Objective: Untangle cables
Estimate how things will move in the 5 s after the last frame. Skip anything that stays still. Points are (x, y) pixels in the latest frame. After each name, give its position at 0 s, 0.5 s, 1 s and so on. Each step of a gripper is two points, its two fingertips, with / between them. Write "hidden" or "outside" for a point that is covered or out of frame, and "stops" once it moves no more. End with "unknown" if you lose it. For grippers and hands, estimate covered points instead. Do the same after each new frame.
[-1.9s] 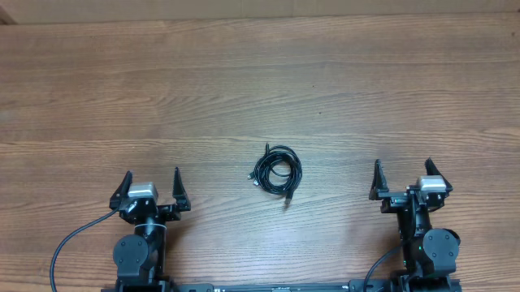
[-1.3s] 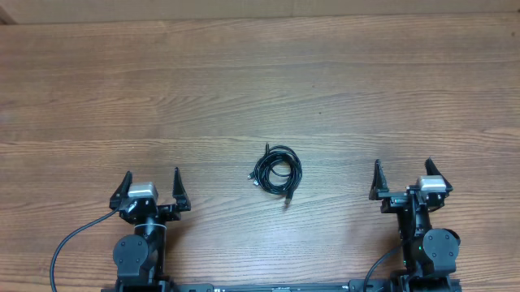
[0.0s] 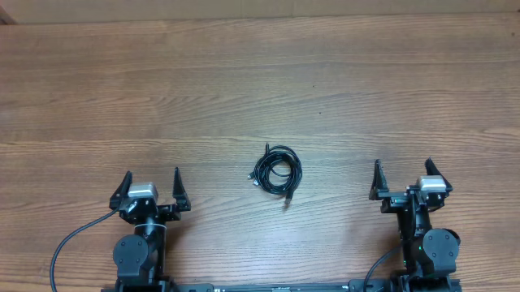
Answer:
robot's left gripper: (131, 173)/(175, 169) (131, 173)/(175, 169) (151, 168)/(190, 169) (161, 159)/(198, 186) (172, 148)/(213, 168) (199, 159)/(237, 169) (214, 173)/(259, 178) (228, 177)/(270, 179) (238, 176)/(272, 178) (248, 174)/(283, 175) (247, 174)/(283, 173)
robot's right gripper: (379, 163)/(425, 161) (379, 163)/(425, 161) (379, 163)/(425, 161) (379, 163)/(425, 161) (378, 163)/(424, 161) (378, 163)/(424, 161) (378, 163)/(424, 161) (378, 163)/(424, 161) (378, 163)/(424, 161) (378, 163)/(424, 161) (353, 173)/(394, 156)

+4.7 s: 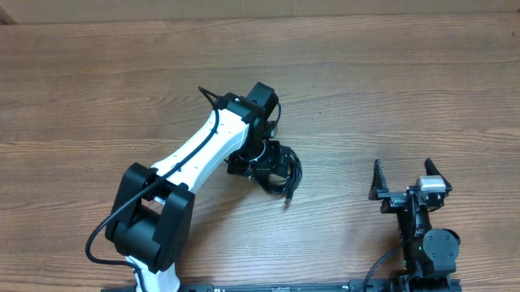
long black cable: (277, 171) (277, 171) (277, 171) (277, 171) (277, 171) (277, 171) (277, 171) (276, 170) (275, 168) (268, 164) (258, 161)
black USB cable: (278, 170) (278, 170) (278, 170) (278, 170) (278, 170) (278, 170) (277, 170) (276, 170) (276, 167) (267, 167) (255, 168)
robot's left gripper: (250, 174)/(285, 175) (244, 171)/(281, 169) (243, 170)/(281, 167) (245, 171)/(283, 168) (242, 171)/(278, 164) (239, 166)/(266, 160) (244, 172)/(264, 170) (250, 171)/(261, 171) (255, 171)/(256, 171) (259, 154)/(259, 154) (260, 135)/(260, 135)
robot's right gripper: (378, 163)/(424, 161) (344, 183)/(379, 159) (351, 210)/(379, 168) (384, 188)/(428, 164) (350, 169)/(376, 172) (334, 165)/(358, 180) (320, 165)/(354, 180) (315, 166)/(349, 180) (312, 166)/(345, 180) (309, 168)/(341, 184) (306, 167)/(338, 183)

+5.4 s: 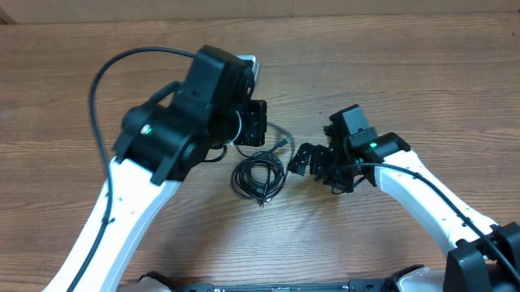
long black cable: (260, 165) (261, 165) (261, 165) (261, 165) (261, 165) (261, 165) (261, 165) (262, 165) (265, 154) (256, 146) (239, 146)
black USB cable: (260, 174) (261, 174) (261, 174) (261, 174) (261, 174) (261, 174) (261, 174) (260, 174) (260, 170) (254, 167) (245, 167)
robot's left gripper: (260, 118)/(260, 118) (235, 134)/(258, 135) (237, 140)/(264, 140) (227, 141)/(253, 134) (236, 153)/(254, 147) (242, 149)/(250, 147) (244, 149)/(248, 147) (247, 152)/(247, 152) (253, 112)/(253, 112) (237, 100)/(237, 100) (212, 108)/(212, 108)
robot's right gripper: (290, 170)/(323, 181) (285, 170)/(317, 179) (285, 169)/(317, 178) (286, 168)/(319, 178) (287, 168)/(320, 177) (287, 168)/(320, 177) (287, 168)/(321, 177) (287, 168)/(321, 177) (287, 166)/(320, 174) (287, 165)/(320, 174) (278, 162)/(309, 172)

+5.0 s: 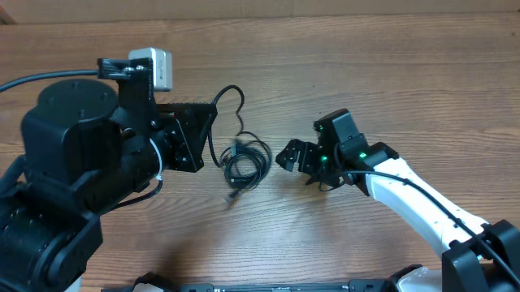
long black cable: (239, 146) (232, 153) (226, 160) (227, 164) (232, 169) (262, 136) (284, 146) (286, 152) (284, 162) (283, 170) (283, 171)
black USB cable: (245, 167) (238, 173) (233, 178) (239, 178) (258, 174) (303, 122) (338, 130) (341, 138) (341, 154) (340, 167) (340, 167)
robot's left gripper: (212, 108)/(212, 108) (204, 115)/(204, 115) (206, 114)/(206, 114) (203, 118)/(203, 118) (167, 127)/(167, 127) (165, 126)/(165, 126) (176, 125)/(177, 125) (175, 136)/(175, 136) (164, 139)/(177, 137) (176, 142)/(214, 137) (201, 134)/(245, 126)
robot's right gripper: (278, 162)/(309, 172) (250, 174)/(284, 176) (257, 179)/(277, 182) (266, 181)/(267, 181) (289, 169)/(289, 169) (328, 112)/(328, 112) (365, 108)/(365, 108) (364, 116)/(364, 116) (372, 113)/(390, 120) (348, 121)/(390, 137) (326, 140)/(364, 153)

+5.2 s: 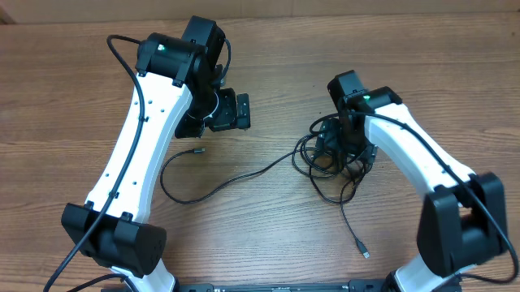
black USB cable: (340, 167) (340, 166) (338, 161) (341, 142) (358, 122) (374, 125) (381, 132) (386, 140) stops
robot's right gripper: (326, 148)/(357, 157) (326, 155)/(349, 161) (336, 163)/(337, 163) (348, 114)/(348, 114) (393, 80)/(393, 80) (439, 95)/(439, 95) (444, 106)/(452, 112) (373, 98)/(407, 115) (351, 105)/(384, 117) (344, 116)/(365, 122) (348, 128)/(356, 131)

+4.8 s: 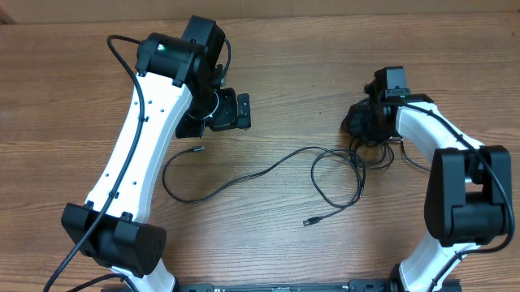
black USB cable: (388, 144) (387, 141) (380, 128) (364, 113) (360, 121) (357, 126) (352, 128) (345, 131) (340, 132) (337, 131) (323, 120)
robot's left gripper: (203, 134)/(247, 127) (203, 134)/(247, 127) (203, 134)/(247, 127) (205, 129)/(248, 122) (237, 132)/(276, 125) (284, 116)/(312, 124) (285, 113)/(319, 118) (277, 108)/(307, 101) (286, 107)/(297, 105) (292, 104)/(292, 104) (273, 89)/(274, 89)
robot's right gripper: (344, 127)/(360, 131) (353, 133)/(353, 133) (360, 80)/(360, 80) (368, 88)/(368, 88) (366, 105)/(366, 105) (362, 105)/(362, 105) (353, 105)/(353, 105) (340, 109)/(340, 109) (330, 111)/(330, 111) (327, 109)/(354, 115) (331, 111)/(369, 118)

